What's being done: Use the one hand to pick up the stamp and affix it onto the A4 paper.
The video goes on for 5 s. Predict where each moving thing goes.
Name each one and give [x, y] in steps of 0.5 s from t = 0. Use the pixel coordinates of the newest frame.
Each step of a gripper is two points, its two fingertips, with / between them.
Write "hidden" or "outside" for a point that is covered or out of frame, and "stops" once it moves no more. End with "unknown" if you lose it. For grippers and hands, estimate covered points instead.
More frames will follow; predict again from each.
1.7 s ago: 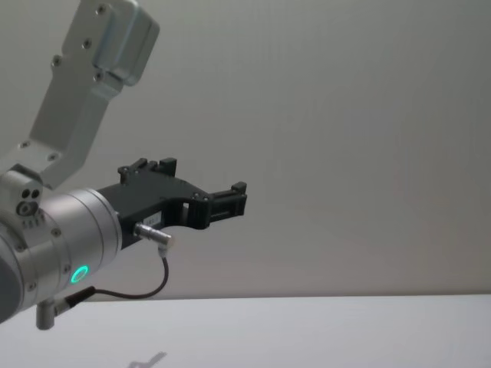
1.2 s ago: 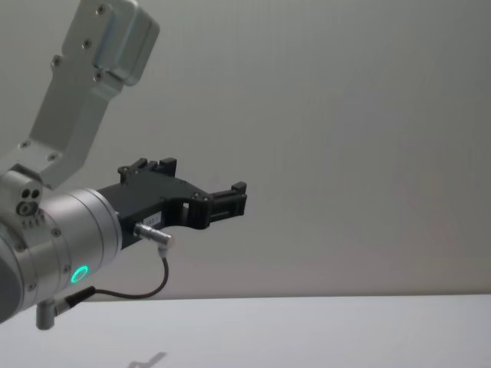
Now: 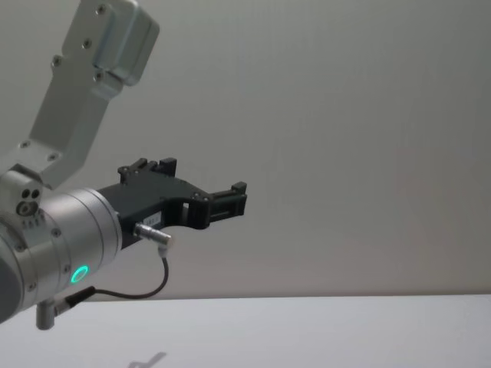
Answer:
wooden stamp: hidden hidden hidden hidden hidden hidden [477, 340] [441, 329] [394, 330] [361, 357] hidden
right gripper: outside outside outside outside outside outside [466, 350]/[488, 343] [428, 337]/[451, 330] [378, 339]/[402, 331] [345, 365]/[370, 357] outside

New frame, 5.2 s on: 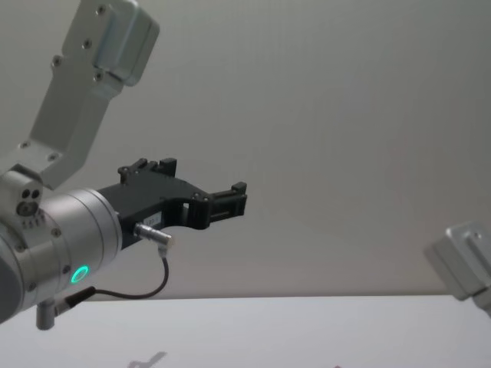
wooden stamp: hidden hidden hidden hidden hidden [343, 366] [345, 295] [373, 258] [428, 286] [473, 328] [488, 353]
right gripper: outside outside outside outside outside outside [329, 302]/[354, 295] [356, 265]/[381, 258] [412, 294]/[437, 286] [458, 331]/[482, 324] outside

